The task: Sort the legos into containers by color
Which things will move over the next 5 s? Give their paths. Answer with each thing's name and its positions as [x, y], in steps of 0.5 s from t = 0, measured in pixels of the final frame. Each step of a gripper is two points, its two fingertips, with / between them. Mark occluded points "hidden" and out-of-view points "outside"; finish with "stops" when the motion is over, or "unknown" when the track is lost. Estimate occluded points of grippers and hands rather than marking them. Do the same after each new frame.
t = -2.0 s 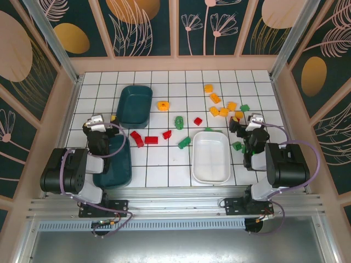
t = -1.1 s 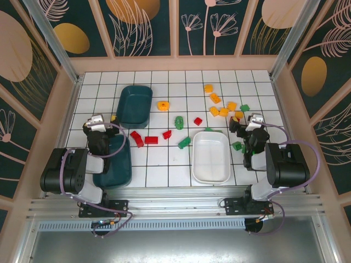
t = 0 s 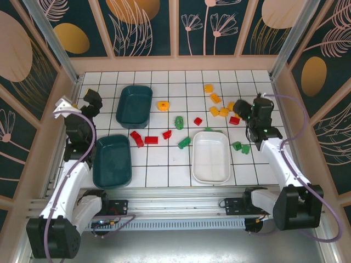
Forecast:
white tray: [211, 157] [211, 157] [205, 146] [195, 128] [179, 79] [170, 83] [169, 95] [169, 102] [169, 105] stops
dark teal tray: [112, 161] [112, 161] [112, 161] [112, 161] [112, 161] [112, 161] [112, 161] [112, 161] [112, 161] [107, 158] [93, 113]
rounded orange lego: [163, 106] [163, 106] [163, 106] [163, 106] [163, 106] [162, 109] [159, 121] [158, 128] stops
rounded green lego: [179, 123] [179, 123] [179, 123] [179, 123] [179, 123] [179, 123] [180, 124] [182, 128] [183, 129] stops
robot's left gripper: [75, 104]/[89, 90] [103, 115]/[113, 106] [105, 110]/[116, 100] [107, 106]/[117, 98] [120, 118]/[129, 112] [124, 122]/[133, 117] [117, 112]/[127, 105] [120, 143]/[132, 137] [124, 150]/[132, 147] [120, 140]/[120, 140] [110, 100]/[110, 100]
robot's right gripper: [239, 103]/[252, 110] [218, 140]/[231, 146] [220, 154]/[223, 155] [212, 127]/[213, 127] [196, 78]/[197, 78] [185, 82]/[186, 82] [186, 95]/[187, 95] [183, 98]/[184, 98] [182, 102]/[186, 102] [185, 105]/[189, 105] [186, 101]/[191, 102]

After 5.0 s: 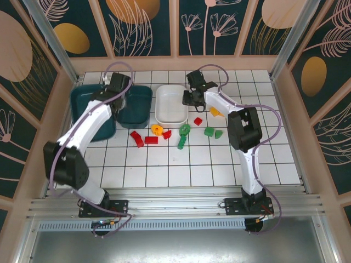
white tray: [172, 106] [171, 106] [173, 104] [177, 100] stops
dark teal tray: [134, 106] [136, 106] [140, 105] [145, 104] stops
dark teal tray: [93, 113] [101, 104] [107, 102] [111, 104] stops
orange lego brick: [214, 111] [214, 111] [214, 111] [214, 111] [214, 111] [214, 111] [214, 111] [213, 111] [211, 110] [201, 108] [190, 106]
robot's left gripper: [110, 100]/[110, 100] [116, 93]/[116, 93] [125, 93]/[125, 93] [127, 94]/[132, 93] [122, 86]/[133, 84] [130, 111]/[141, 104] [145, 121]/[155, 117] [145, 120]/[155, 116] [144, 118]/[154, 114] [128, 123]/[141, 115] [126, 128]/[139, 119]
robot's right gripper: [186, 102]/[191, 102] [184, 104]/[189, 105] [187, 103]/[188, 103] [192, 99]/[194, 99] [191, 100]/[195, 100] [208, 99]/[217, 100] [208, 110]/[218, 108] [210, 110]/[217, 108] [209, 110]/[213, 109] [180, 95]/[186, 93] [180, 107]/[191, 105]

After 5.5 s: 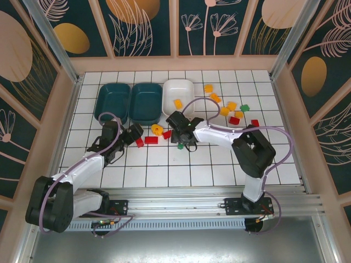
long green lego brick: [182, 142] [179, 139] [163, 120] [155, 106] stops
red lego brick: [139, 142] [139, 142] [139, 142] [139, 142] [139, 142] hidden hidden hidden [117, 105] [119, 104] [121, 103]
robot's left gripper: [126, 139]/[140, 129] [125, 138]/[139, 129] [125, 140]/[138, 131] [131, 144]/[142, 137] [134, 144]/[145, 138] [139, 143]/[145, 140] [138, 140]/[142, 139] [114, 107]/[118, 104] [110, 104]/[116, 97] [108, 104]/[117, 93] [112, 120]/[119, 109]
robot's right gripper: [177, 138]/[187, 139] [180, 141]/[184, 142] [155, 111]/[158, 112] [147, 101]/[156, 101] [161, 106]/[171, 105] [172, 114]/[182, 114] [184, 107]/[194, 108] [181, 112]/[191, 112] [157, 130]/[168, 125] [152, 129]/[161, 124] [152, 128]/[159, 125]

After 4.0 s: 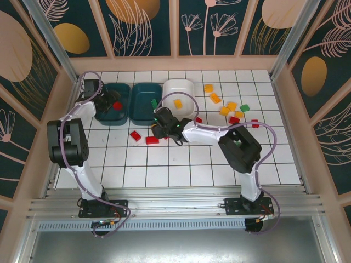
rounded orange lego: [157, 130] [157, 131] [158, 132] [158, 133] [159, 134] hidden [185, 111] stops
red lego brick: [135, 136] [135, 136] [135, 136] [135, 136] [135, 136] [135, 136] [135, 136] [136, 136] [136, 135] [128, 118] [119, 110]
robot's left gripper: [110, 104]/[116, 97] [108, 104]/[117, 93] [112, 120]/[119, 109] [112, 121]/[120, 111] [114, 123]/[121, 113] [126, 133]/[136, 124] [131, 139]/[141, 132] [132, 137]/[139, 133] [133, 135]/[138, 132] [127, 119]/[131, 117] [108, 104]/[111, 101]
robot's right gripper: [157, 130]/[168, 125] [152, 129]/[161, 124] [152, 128]/[159, 125] [153, 129]/[159, 126] [154, 130]/[160, 127] [171, 104]/[177, 103] [177, 97]/[187, 96] [179, 109]/[190, 108] [184, 117]/[196, 118] [182, 124]/[195, 126] [180, 128]/[193, 131]

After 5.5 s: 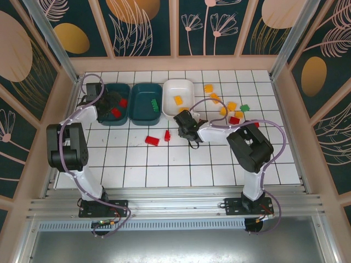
long red lego brick: [152, 141] [152, 141] [152, 141] [152, 141] [152, 141] [151, 141] [150, 140] hidden hidden hidden [113, 105]
robot's left gripper: [107, 109]/[117, 99] [114, 121]/[123, 110] [132, 133]/[139, 124] [149, 138]/[156, 124] [151, 149]/[160, 137] [151, 147]/[157, 139] [151, 146]/[158, 136] [151, 143]/[153, 140] [141, 103]/[144, 100] [114, 114]/[116, 110] [111, 113]/[121, 99]
robot's right gripper: [185, 130]/[190, 131] [163, 113]/[170, 113] [147, 105]/[159, 104] [191, 107]/[203, 109] [206, 116]/[219, 118] [208, 118]/[221, 121] [208, 118]/[220, 121] [208, 118]/[220, 121] [207, 119]/[219, 122] [207, 127]/[220, 129] [203, 126]/[215, 127]

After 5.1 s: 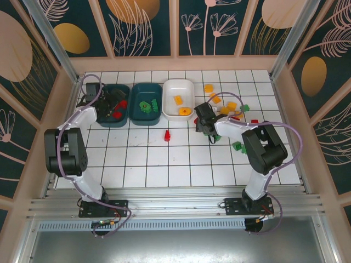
robot's left gripper: [111, 111]/[121, 97] [110, 108]/[120, 94] [111, 117]/[120, 103] [112, 119]/[122, 106] [158, 130]/[173, 130] [165, 132]/[174, 133] [166, 132]/[167, 133] [122, 103]/[124, 103] [108, 109]/[115, 103] [102, 102]/[114, 91] [104, 114]/[115, 102]
robot's right gripper: [202, 126]/[213, 127] [201, 129]/[209, 129] [156, 103]/[163, 101] [143, 103]/[155, 101] [196, 108]/[208, 110] [226, 117]/[238, 123] [227, 115]/[238, 121] [223, 109]/[234, 115] [221, 108]/[233, 113] [220, 108]/[230, 111] [216, 109]/[223, 111]

